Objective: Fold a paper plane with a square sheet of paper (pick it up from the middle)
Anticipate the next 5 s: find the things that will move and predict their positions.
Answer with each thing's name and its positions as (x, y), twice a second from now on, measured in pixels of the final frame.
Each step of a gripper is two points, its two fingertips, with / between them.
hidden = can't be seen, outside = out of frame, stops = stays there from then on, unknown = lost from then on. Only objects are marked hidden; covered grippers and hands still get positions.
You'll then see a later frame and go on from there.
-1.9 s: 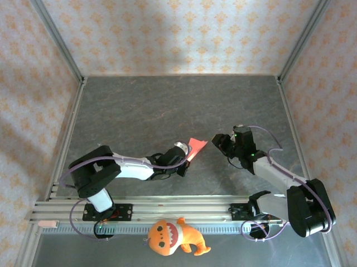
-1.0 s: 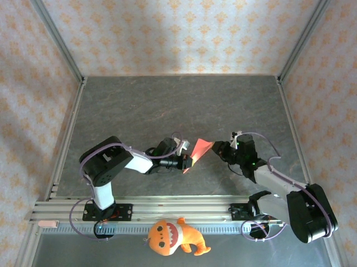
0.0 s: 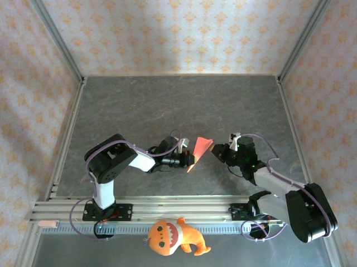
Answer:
robot's right gripper: (211, 149)/(211, 149) (206, 152)/(206, 152) (198, 149)/(199, 149) stops

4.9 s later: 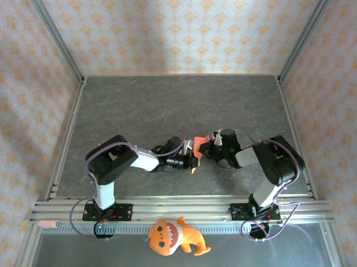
robot's left gripper: (199, 164)/(199, 164) (198, 168)/(198, 168) (194, 173)/(194, 173) (193, 166)/(193, 166) (200, 160)/(200, 160) (198, 158)/(198, 158) (194, 161)/(194, 161) (194, 162)/(194, 162) (194, 162)/(194, 162) (192, 162)/(192, 162) (199, 158)/(199, 158)

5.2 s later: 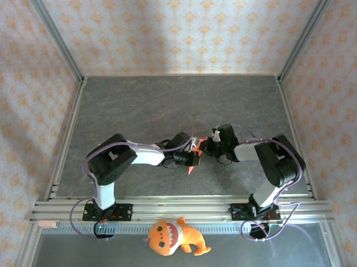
robot's left gripper: (199, 161)/(199, 161) (195, 165)/(195, 165) (191, 169)/(191, 169) (197, 157)/(197, 157) (198, 159)/(198, 159) (193, 166)/(193, 166) (193, 166)/(193, 166) (191, 166)/(191, 166) (190, 161)/(190, 161) stops
robot's right gripper: (199, 148)/(199, 148) (199, 148)/(199, 148) (199, 148)/(199, 148) (199, 148)/(199, 148) (199, 148)/(199, 148) (196, 146)/(196, 146) (196, 156)/(196, 156) (195, 155)/(195, 155) (195, 155)/(195, 155) (194, 152)/(194, 152) (199, 148)/(200, 148)

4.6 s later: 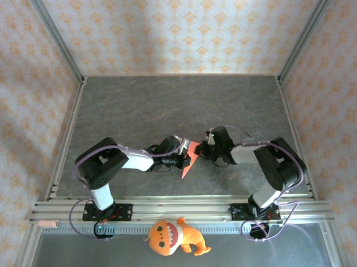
red folded paper plane: (191, 154) (192, 154) (193, 153) (194, 153) (192, 154) (190, 155) (190, 155) (190, 155) (189, 154) (185, 152) (181, 150)
robot's left gripper: (190, 161)/(190, 161) (191, 160)/(191, 160) (191, 160)/(191, 160) (190, 160)/(190, 160) (187, 157)/(189, 157) (176, 155)/(180, 155) (181, 158)/(184, 158) (182, 158)/(186, 157) (188, 158)/(188, 158) (182, 148)/(182, 148) (180, 150)/(180, 150)
robot's right gripper: (195, 152)/(195, 152) (200, 147)/(200, 147) (206, 140)/(206, 140) (210, 134)/(210, 135) (207, 152)/(207, 152) (204, 155)/(205, 156) (202, 157)/(203, 158) (201, 160)/(202, 161) (200, 157)/(202, 159) (197, 149)/(201, 152) (183, 148)/(187, 151)

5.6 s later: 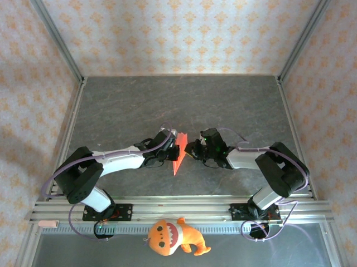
red folded paper plane: (180, 150) (179, 151) (179, 151) (179, 151) (179, 151) (179, 150) (177, 148) (173, 146) (170, 144) stops
robot's left gripper: (177, 151)/(178, 151) (174, 149)/(181, 150) (173, 151)/(181, 152) (173, 156)/(182, 157) (175, 158)/(179, 159) (175, 160)/(178, 160) (175, 153)/(175, 153) (170, 151)/(170, 151) (169, 151)/(171, 151) (167, 151)/(172, 151) (165, 152)/(172, 152)
robot's right gripper: (184, 150)/(185, 151) (185, 151)/(185, 151) (185, 152)/(185, 152) (185, 152)/(185, 152) (185, 151)/(185, 151) (185, 151)/(185, 151) (192, 145)/(196, 148) (209, 149)/(213, 153) (208, 152)/(212, 155) stops

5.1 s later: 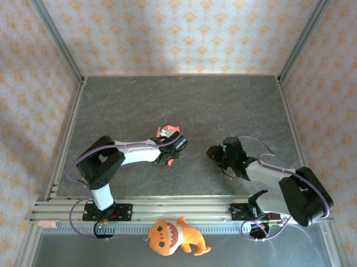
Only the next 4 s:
robot's left gripper: (165, 152)/(172, 151) (165, 151)/(173, 150) (162, 143)/(171, 142) (128, 136)/(145, 129) (103, 139)/(123, 129) (90, 138)/(109, 128) (98, 127)/(118, 122) stops
robot's right gripper: (208, 152)/(211, 156) (208, 152)/(211, 155) (210, 146)/(214, 150) (231, 126)/(245, 132) (249, 130)/(265, 137) (246, 124)/(261, 129) (244, 121)/(263, 127) stops

